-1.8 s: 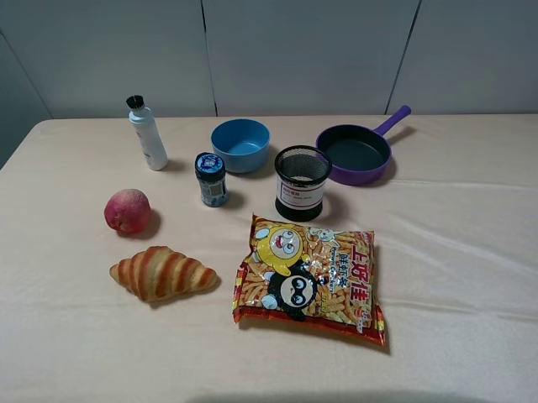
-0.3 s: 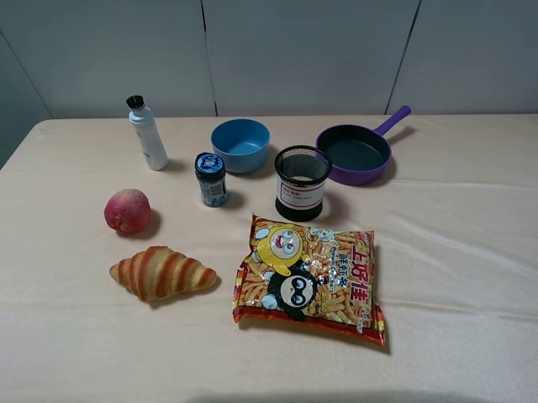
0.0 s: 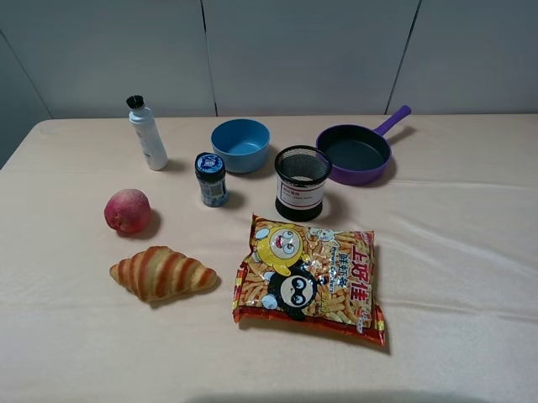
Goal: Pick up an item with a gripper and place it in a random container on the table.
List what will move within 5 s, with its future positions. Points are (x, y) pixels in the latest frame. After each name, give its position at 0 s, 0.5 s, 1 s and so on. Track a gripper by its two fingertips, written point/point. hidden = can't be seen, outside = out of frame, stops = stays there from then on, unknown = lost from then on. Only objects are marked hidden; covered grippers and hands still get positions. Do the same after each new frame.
black robot gripper: outside outside outside outside (520, 166)/(536, 105) (473, 192)/(508, 123) (382, 233)/(422, 150) (315, 248)/(351, 160) (246, 246)/(279, 165) (211, 244)/(233, 163) (174, 241)/(186, 162)

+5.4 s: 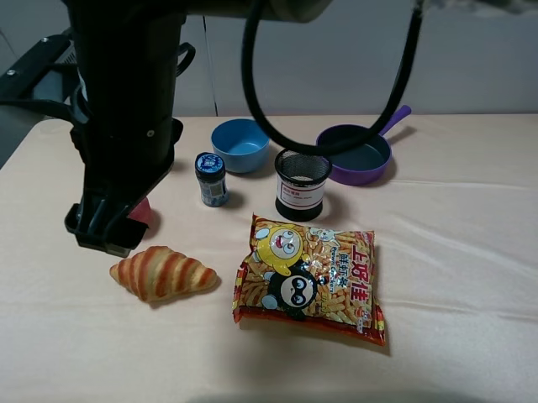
black robot gripper: (137, 235)/(151, 160) (125, 238)/(138, 166) (127, 260)/(139, 190) (133, 278)/(143, 211) (137, 290)/(146, 225) (141, 300)/(149, 235) (143, 302)/(151, 239) (144, 301)/(151, 240) (144, 298)/(151, 244) (145, 293)/(150, 249) (146, 288)/(150, 253)

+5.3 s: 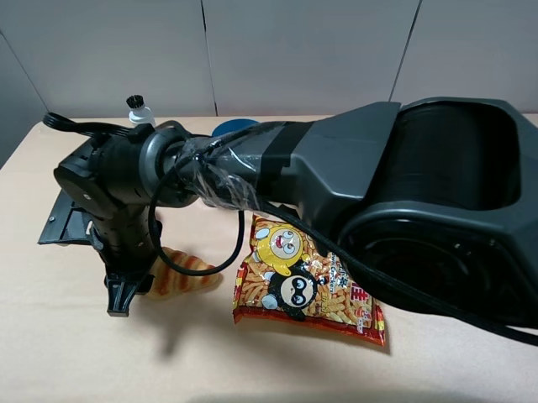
striped croissant: (169, 274) (160, 256) (157, 218) (192, 165) (256, 111) (324, 91) (348, 98) (357, 105) (365, 124) (367, 144) (367, 149)
black robot gripper: (146, 285)/(150, 256) (135, 267)/(139, 238) (131, 226)/(136, 198) (165, 168)/(174, 143) (227, 111)/(242, 88) (296, 89)/(316, 69) (321, 96)/(341, 76) (330, 104)/(351, 84) (339, 122)/(359, 103) (342, 143)/(362, 125) (341, 151)/(362, 132)

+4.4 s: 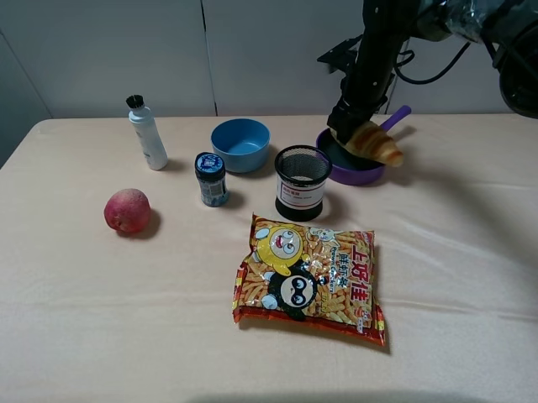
black robot gripper: (342, 141)/(362, 123) (341, 151)/(362, 132) (341, 152)/(362, 133) (340, 152)/(364, 131) (336, 152)/(368, 127) (336, 143)/(372, 115) (338, 125)/(376, 98) (350, 94)/(392, 68) (376, 19)/(426, 3) (418, 80)/(476, 46) (499, 139)/(536, 92)

